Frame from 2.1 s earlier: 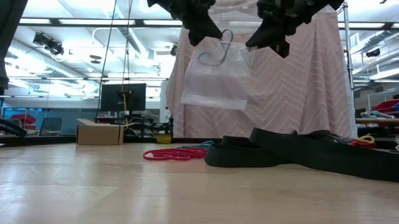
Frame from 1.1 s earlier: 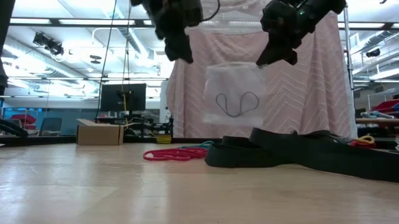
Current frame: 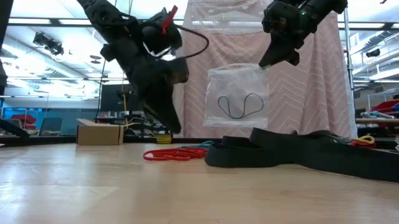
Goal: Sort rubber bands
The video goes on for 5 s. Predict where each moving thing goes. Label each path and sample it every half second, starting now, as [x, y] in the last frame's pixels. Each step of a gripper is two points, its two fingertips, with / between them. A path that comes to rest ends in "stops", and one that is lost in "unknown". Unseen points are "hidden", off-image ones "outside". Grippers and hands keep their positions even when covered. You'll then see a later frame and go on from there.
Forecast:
clear plastic zip bag: [238, 96] [236, 95] [234, 94] [234, 94] [235, 94] [237, 96] [239, 97] [239, 98] [239, 101] [241, 109] [235, 104]
teal rubber band: [241, 106] [239, 105] [238, 104] [238, 104] [238, 104] [239, 106] [241, 107] [243, 107] [243, 112] [246, 120] [240, 116]
teal rubber band: [199, 146] [199, 146] [199, 146] [199, 146] [197, 146] [195, 146] [195, 146] [193, 145] [195, 111] [209, 46] [219, 44]
robot's left gripper: [178, 135]/[179, 132] [174, 154]/[175, 153] [191, 97]/[191, 97] [193, 115]/[194, 112] [186, 151]/[193, 147] [204, 84]/[204, 84] [193, 108]/[194, 106] [197, 148]/[201, 145] [199, 103]/[199, 103] [220, 16]/[220, 16] [225, 4]/[225, 4]
robot's right gripper: [261, 67]/[261, 67] [259, 66]/[259, 66] [259, 66]/[259, 66] [259, 66]/[259, 66] [259, 67]/[259, 67] [259, 67]/[259, 67] [260, 68]/[260, 68] [260, 69]/[260, 69] [260, 70]/[260, 70] [262, 78]/[262, 78] [257, 71]/[257, 71]

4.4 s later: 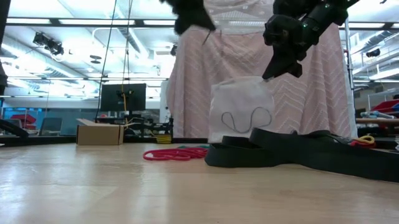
clear plastic zip bag: [242, 110] [236, 105] [231, 99] [230, 99] [230, 99] [227, 97] [222, 92] [220, 90] [219, 88] [217, 86] [216, 85]
teal rubber band: [247, 121] [241, 116] [235, 112] [234, 112] [234, 112] [231, 110] [227, 105] [224, 101] [222, 100] [220, 98] [219, 97]
teal rubber band: [207, 47] [217, 44] [227, 42] [233, 38] [236, 39] [232, 45] [227, 49] [221, 54] [223, 58] [224, 62] [225, 65]
robot's left gripper: [215, 29]/[215, 29] [224, 3]/[224, 3] [230, 15]/[230, 15] [233, 15]/[233, 15] [236, 9]/[236, 9] [230, 21]/[230, 21] [223, 30]/[224, 30] [223, 35]/[223, 35] [227, 42]/[227, 42] [229, 38]/[229, 38] [219, 47]/[219, 47]
robot's right gripper: [264, 79]/[264, 80] [257, 71]/[257, 71] [257, 70]/[257, 70] [258, 70]/[258, 71] [258, 71]/[258, 71] [256, 68]/[256, 68] [254, 66]/[254, 66] [248, 61]/[249, 61] [245, 59]/[245, 59] stops

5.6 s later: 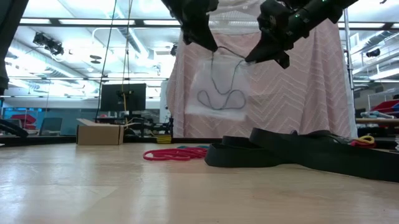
clear plastic zip bag: [219, 87] [235, 98] [252, 110] [268, 119] [273, 117] [272, 111] [260, 95] [273, 107] [259, 103] [246, 103] [233, 103]
teal rubber band: [221, 101] [238, 113] [255, 126] [273, 137] [278, 133] [273, 125] [258, 110] [280, 124] [262, 122] [247, 123] [233, 125]
teal rubber band: [226, 70] [240, 84] [254, 98] [267, 108] [271, 104] [271, 97] [262, 84] [276, 94] [258, 91] [246, 91] [235, 91]
robot's left gripper: [216, 51]/[216, 50] [215, 51]/[217, 48] [214, 51]/[215, 47] [214, 51]/[215, 48] [215, 56]/[217, 53] [216, 64]/[217, 61] [214, 66]/[216, 63] [225, 57]/[227, 55] [229, 50]/[229, 43] [232, 70]/[232, 60] [233, 77]/[232, 65]
robot's right gripper: [246, 62]/[246, 62] [267, 83]/[267, 83] [282, 88]/[282, 89] [290, 91]/[290, 91] [292, 87]/[292, 87] [296, 82]/[296, 82] [286, 70]/[286, 70] [282, 73]/[282, 73] [276, 70]/[276, 70] [263, 76]/[263, 76] [257, 73]/[257, 73]

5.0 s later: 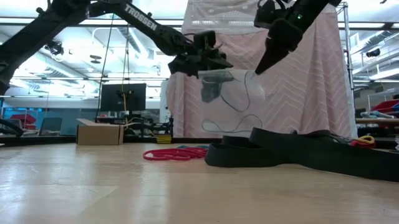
teal rubber band: [235, 91] [236, 94] [234, 95] [236, 105] [239, 114] [240, 118] [240, 118] [241, 118] [235, 116] [233, 115] [232, 114]
teal rubber band: [195, 147] [195, 147] [195, 147] [195, 147] [195, 147] [194, 147] [194, 147] [194, 137] [216, 71] [223, 51] [224, 48]
teal rubber band: [193, 148] [193, 148] [193, 148] [193, 148] [193, 148] [193, 148] [193, 148] [193, 146] [190, 140] [191, 143] [193, 148]
robot's left gripper: [233, 77]/[232, 65] [239, 55]/[238, 54] [245, 64]/[245, 64] [226, 64]/[226, 64] [198, 102]/[198, 102] [189, 139]/[189, 139] [191, 146]/[192, 146] [191, 134]/[191, 134] [216, 44]/[216, 43] [228, 14]/[228, 14] [227, 23]/[227, 23]

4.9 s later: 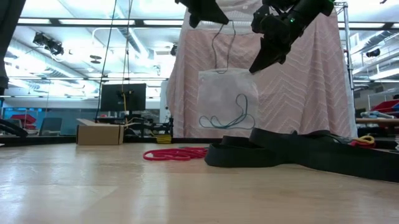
clear plastic zip bag: [228, 100] [226, 99] [223, 96] [221, 93] [219, 90] [218, 88] [215, 85] [219, 85] [229, 88] [234, 93] [234, 99]
teal rubber band: [227, 123] [226, 121] [222, 118] [220, 115] [217, 112] [217, 109] [212, 105] [221, 105] [234, 106] [238, 112] [235, 120]
teal rubber band: [232, 114] [231, 113] [227, 110] [225, 107] [224, 104] [223, 102] [220, 99] [226, 97] [237, 95] [241, 101] [240, 113]
teal rubber band: [224, 47] [224, 52] [221, 58] [218, 60] [216, 62] [214, 63] [215, 62] [215, 67] [214, 68] [216, 70] [221, 69]
robot's left gripper: [228, 22]/[228, 22] [227, 32]/[227, 32] [222, 43]/[222, 43] [224, 40]/[224, 40] [220, 41]/[220, 41] [210, 45]/[210, 45] [216, 44]/[216, 44] [219, 54]/[219, 54] [215, 54]/[215, 54] [211, 63]/[211, 63] [212, 62]/[212, 62]
robot's right gripper: [251, 72]/[251, 72] [250, 71]/[250, 71] [247, 69]/[247, 69] [239, 61]/[239, 61] [240, 61]/[240, 61] [243, 65]/[243, 65] [240, 61]/[240, 61] [238, 58]/[238, 58] [239, 58]/[239, 58] [241, 57]/[241, 57] [244, 62]/[244, 62]

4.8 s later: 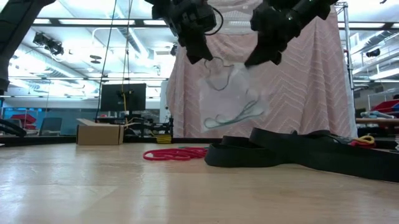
clear plastic zip bag: [233, 98] [235, 102] [233, 101] [228, 96] [227, 95] [224, 93] [236, 95] [233, 96] [225, 99] [224, 104] [234, 110]
teal rubber band: [234, 118] [236, 123] [233, 123] [227, 118] [226, 117] [222, 115] [242, 114] [239, 116] [230, 121] [228, 128] [235, 134]
teal rubber band: [239, 111] [242, 116] [241, 117] [236, 114] [234, 113] [231, 111] [246, 107] [245, 107] [235, 114] [233, 122] [242, 129]
teal rubber band: [219, 73] [223, 64] [225, 58] [224, 60] [223, 63] [223, 63] [223, 72] [218, 76] [214, 99] [217, 124] [228, 134]
robot's left gripper: [211, 58]/[211, 58] [220, 53]/[220, 53] [221, 37]/[221, 37] [225, 39]/[225, 39] [226, 45]/[226, 45] [220, 49]/[220, 49] [218, 66]/[218, 66] [220, 67]/[220, 67] [228, 84]/[228, 84] [214, 72]/[213, 64] [196, 56]/[195, 50]
robot's right gripper: [246, 67]/[246, 67] [250, 70]/[250, 70] [251, 70]/[251, 70] [249, 69]/[249, 69] [248, 68]/[248, 68] [246, 66]/[246, 66] [244, 64]/[244, 64] [243, 64]/[243, 64] [239, 71]/[239, 71] [241, 74]/[241, 74] [247, 79]/[247, 79]

